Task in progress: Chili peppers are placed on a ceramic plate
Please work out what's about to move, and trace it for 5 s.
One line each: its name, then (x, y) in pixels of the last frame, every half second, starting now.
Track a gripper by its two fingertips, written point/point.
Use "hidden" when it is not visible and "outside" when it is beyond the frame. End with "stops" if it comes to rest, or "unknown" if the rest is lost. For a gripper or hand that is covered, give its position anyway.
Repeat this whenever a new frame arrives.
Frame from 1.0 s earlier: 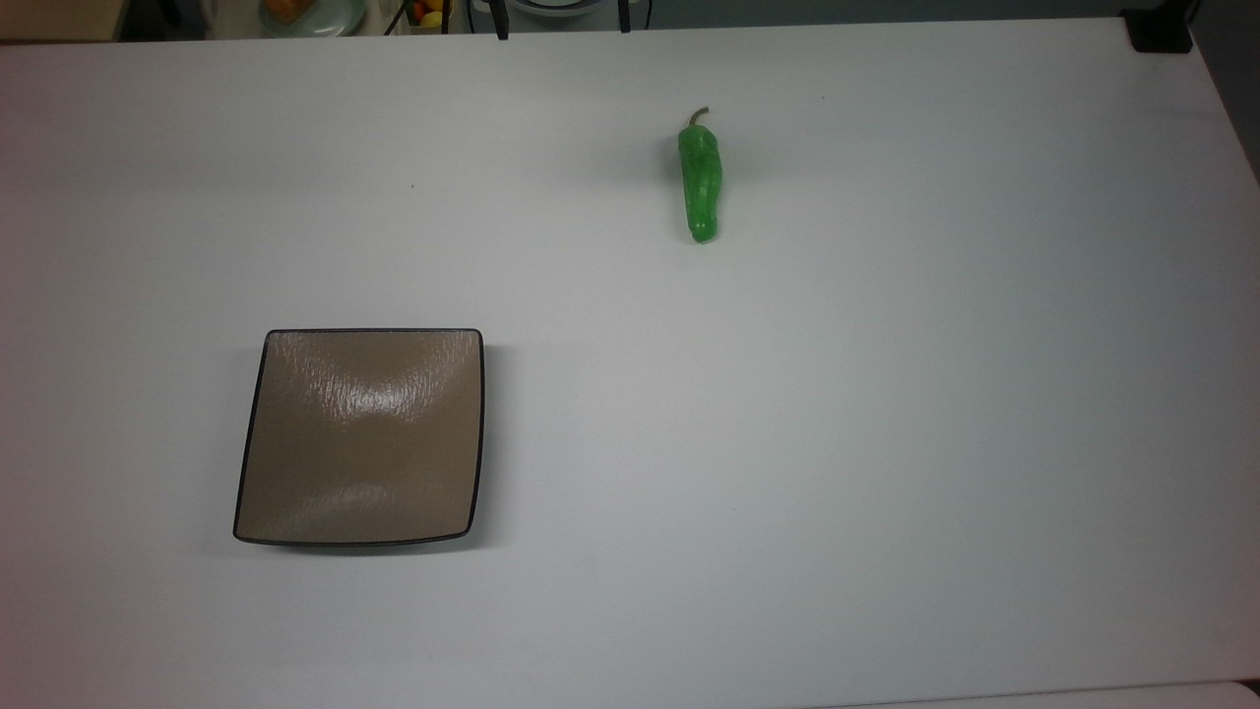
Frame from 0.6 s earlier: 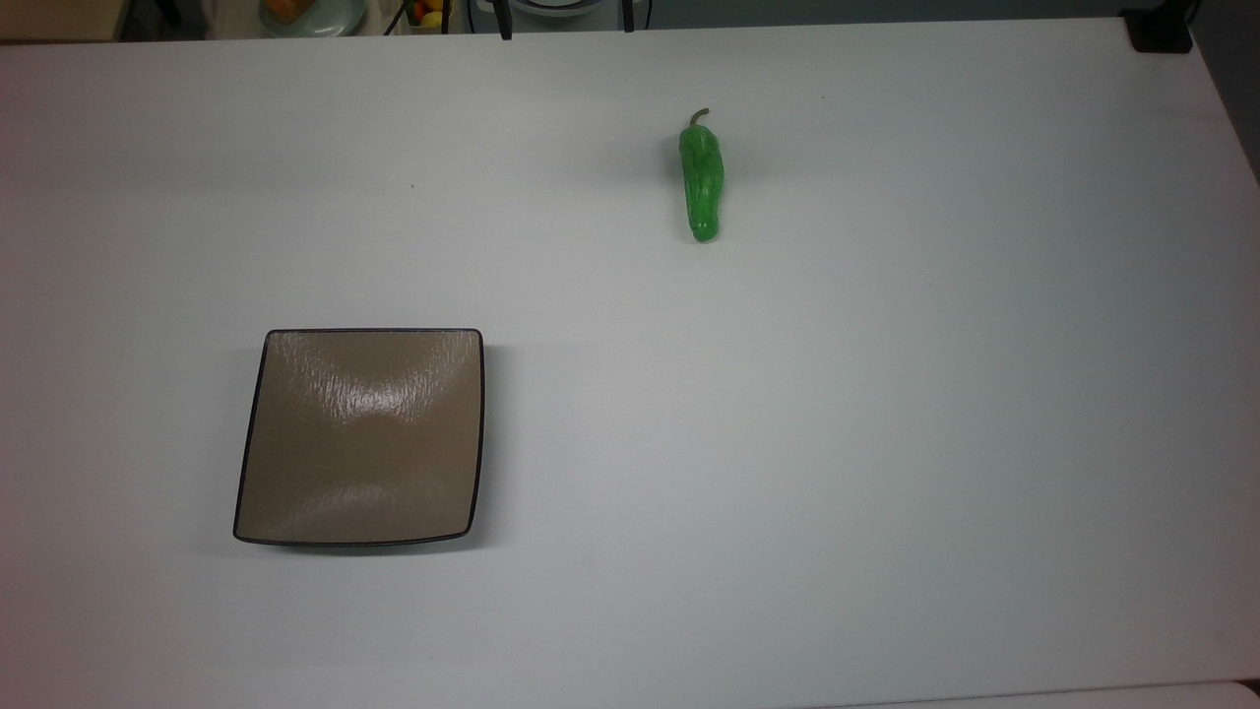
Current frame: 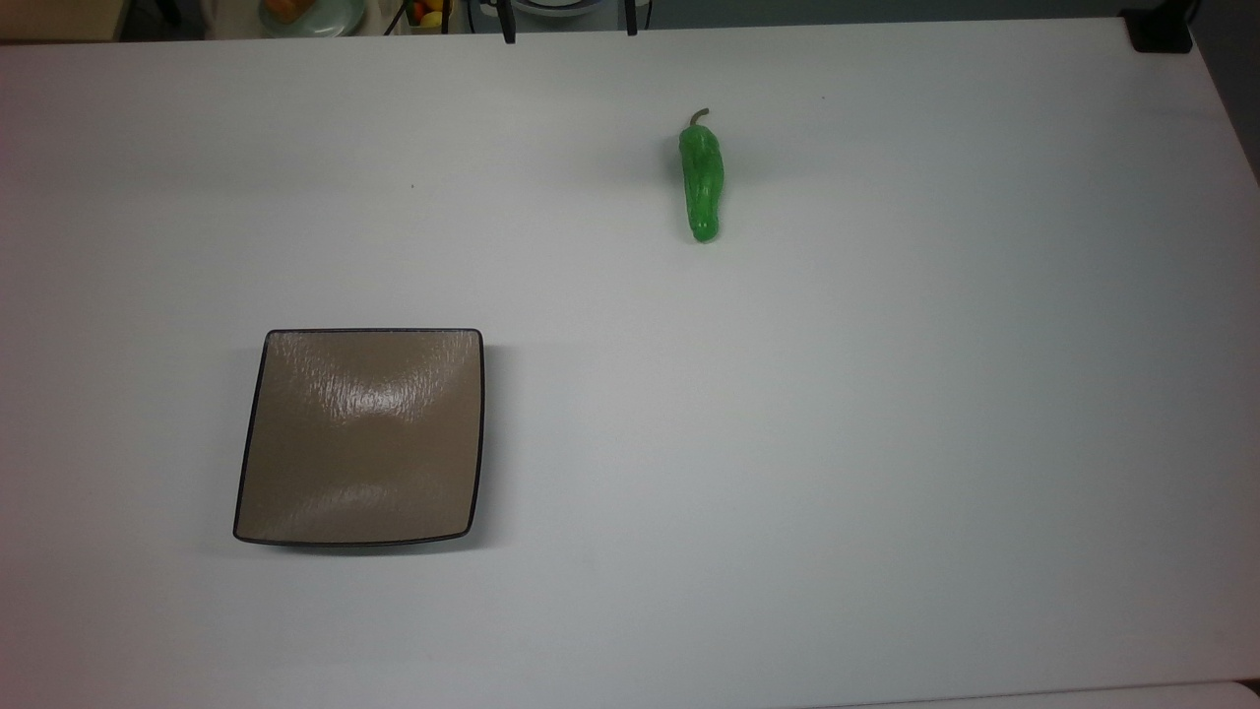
green chili pepper: (701, 179) (701, 179) (701, 179) (701, 179) (701, 179) (701, 179) (701, 179) (701, 179) (708, 176) (712, 164) (660, 116)
gripper: (514, 39)/(624, 32) (566, 59)/(673, 44) (619, 53)/(717, 32) (651, 65)/(738, 42) (660, 105)/(744, 87) (666, 138)/(745, 123) (665, 171)/(742, 157) (669, 184)/(744, 170) (690, 186)/(728, 179) (697, 175)/(726, 170) (650, 123)/(685, 118)

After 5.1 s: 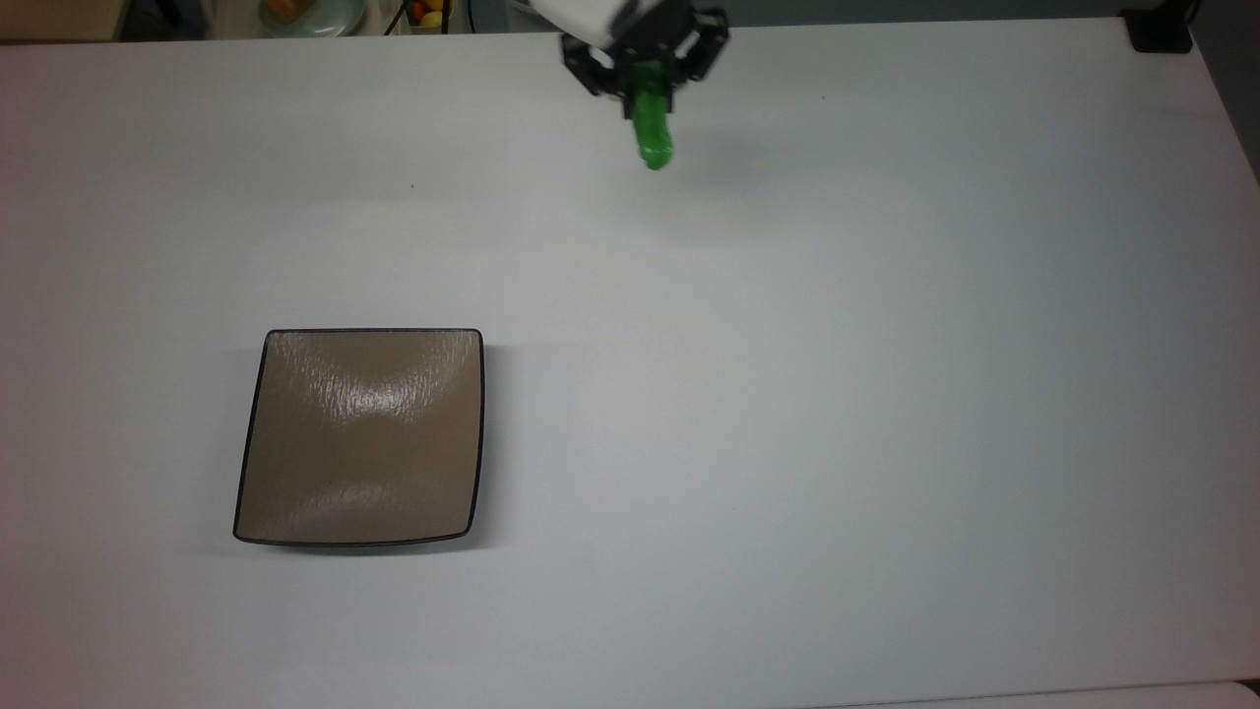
green chili pepper: (650, 106) (520, 99) (423, 201) (360, 323) (340, 408) (341, 449) (346, 466) stops
gripper: (630, 113)/(665, 108) (506, 106)/(545, 101) (408, 209)/(447, 208) (342, 336)/(381, 339) (327, 421)/(363, 428) (329, 455)/(363, 463) (305, 447)/(385, 465) (286, 375)/(386, 393) (348, 80)/(455, 85) outside (501, 34)/(612, 23)

